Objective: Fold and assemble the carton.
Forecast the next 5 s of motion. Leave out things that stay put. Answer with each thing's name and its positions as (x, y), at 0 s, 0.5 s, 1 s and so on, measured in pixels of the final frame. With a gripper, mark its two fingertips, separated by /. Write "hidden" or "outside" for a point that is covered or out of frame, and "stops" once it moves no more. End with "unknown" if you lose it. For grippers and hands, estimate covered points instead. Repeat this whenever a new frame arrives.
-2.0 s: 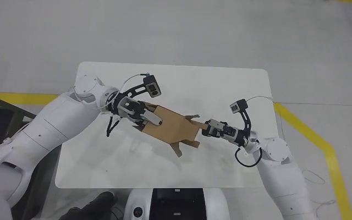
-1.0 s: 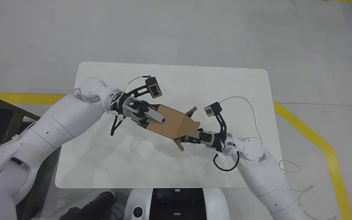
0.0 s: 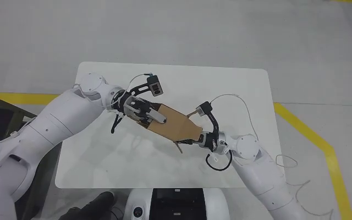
brown cardboard carton: (169, 124) (166, 120) (166, 117) (166, 117) (167, 118) (167, 119) (166, 122) stops
robot's left gripper: (167, 122)/(167, 122) (166, 121)/(166, 120) (163, 116)/(163, 116) (162, 115)/(162, 115) (164, 116)/(164, 116) (167, 116)/(166, 116) (165, 114)/(165, 114) (166, 123)/(166, 122) (165, 125)/(165, 125) (163, 122)/(163, 122) (162, 117)/(162, 117)
robot's right gripper: (175, 133)/(171, 134) (177, 129)/(173, 130) (187, 127)/(180, 128) (185, 125)/(176, 126) (182, 124)/(173, 125) (174, 125)/(170, 126) (185, 125)/(174, 122) (220, 123)/(187, 113) (220, 115)/(192, 107) (225, 112)/(195, 105) (201, 119)/(187, 120)

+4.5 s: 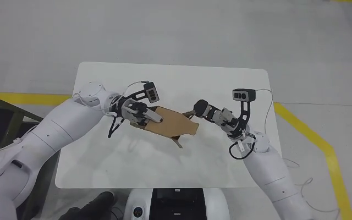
brown cardboard carton: (166, 123) (164, 121) (167, 127) (166, 130) (165, 133) (165, 134) (164, 135) (164, 134) (163, 129) (162, 125) (154, 111)
robot's left gripper: (163, 122)/(163, 122) (162, 117)/(162, 117) (166, 125)/(166, 124) (168, 125)/(168, 125) (170, 127)/(170, 127) (169, 125)/(168, 125) (166, 125)/(166, 125) (167, 128)/(167, 128) (167, 121)/(167, 121) (166, 118)/(166, 118) (155, 103)/(155, 102)
robot's right gripper: (225, 112)/(195, 105) (201, 119)/(187, 120) (194, 130)/(181, 131) (183, 136)/(172, 137) (177, 136)/(169, 138) (189, 132)/(176, 131) (212, 127)/(188, 122) (224, 124)/(192, 113) (218, 133)/(184, 123) (209, 131)/(176, 124) (220, 131)/(184, 121)

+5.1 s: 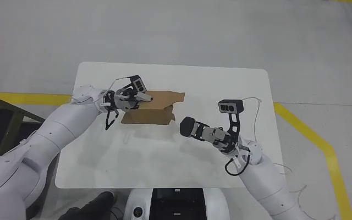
brown cardboard carton: (152, 108) (151, 107) (152, 107) (153, 110) (153, 116) (152, 114) (154, 117) (156, 121) (155, 123) (155, 126) (152, 128)
robot's left gripper: (154, 100)/(154, 100) (154, 99)/(153, 99) (153, 98)/(153, 97) (156, 107)/(156, 106) (156, 112)/(155, 112) (153, 106)/(153, 106) (157, 111)/(157, 111) (159, 114)/(159, 114) (160, 115)/(160, 115) (160, 120)/(160, 120) (157, 121)/(157, 121)
robot's right gripper: (217, 132)/(181, 124) (198, 135)/(164, 128) (196, 140)/(161, 132) (203, 129)/(172, 120) (202, 131)/(171, 122) (212, 136)/(177, 124) (208, 127)/(176, 120) (210, 126)/(174, 122) (209, 130)/(174, 124) (207, 134)/(194, 114) (192, 135)/(194, 109)

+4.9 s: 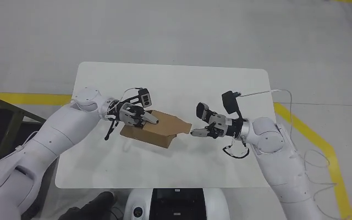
robot's left gripper: (159, 123)/(159, 123) (156, 124)/(156, 123) (157, 124)/(157, 124) (159, 123)/(159, 123) (160, 121)/(160, 121) (160, 123)/(160, 122) (159, 122)/(159, 122) (161, 126)/(160, 126) (161, 128)/(161, 128) (162, 129)/(162, 129) (158, 126)/(158, 126)
robot's right gripper: (192, 135)/(194, 109) (187, 134)/(190, 105) (181, 135)/(186, 106) (174, 141)/(180, 110) (170, 141)/(178, 108) (172, 138)/(182, 103) (180, 140)/(187, 104) (178, 141)/(184, 104) (172, 143)/(179, 105) (169, 142)/(178, 104) (181, 142)/(190, 105)

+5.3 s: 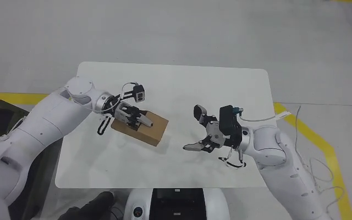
brown cardboard carton: (141, 126) (145, 121) (149, 116) (157, 114) (159, 115) (148, 119) stops
robot's left gripper: (153, 126)/(153, 126) (156, 123)/(156, 123) (163, 119)/(164, 119) (170, 119)/(173, 120) (169, 110)/(197, 116) (172, 106)/(196, 104) (145, 93)/(154, 83) (119, 80)/(123, 81) (92, 72)/(104, 88) (88, 72)/(102, 88) (88, 72)/(102, 88)
robot's right gripper: (184, 150)/(191, 111) (185, 155)/(190, 117) (187, 158)/(192, 121) (194, 156)/(201, 120) (197, 156)/(205, 120) (195, 156)/(203, 121) (176, 155)/(188, 122) (154, 149)/(172, 120) (150, 137)/(173, 114) (150, 135)/(174, 113) (136, 150)/(158, 129)

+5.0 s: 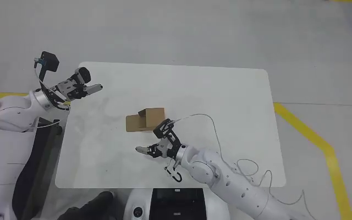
brown cardboard carton: (146, 120) (147, 118) (149, 116) (150, 116) (151, 116) (152, 117) (160, 116) (172, 116) stops
robot's right gripper: (136, 150)/(158, 129) (146, 131)/(167, 115) (145, 124)/(171, 109) (155, 123)/(182, 110) (157, 127)/(184, 113) (145, 129)/(171, 113) (160, 124)/(187, 112) (177, 119)/(204, 107) (175, 123)/(194, 105) (171, 122)/(186, 104) (173, 108)/(173, 108)

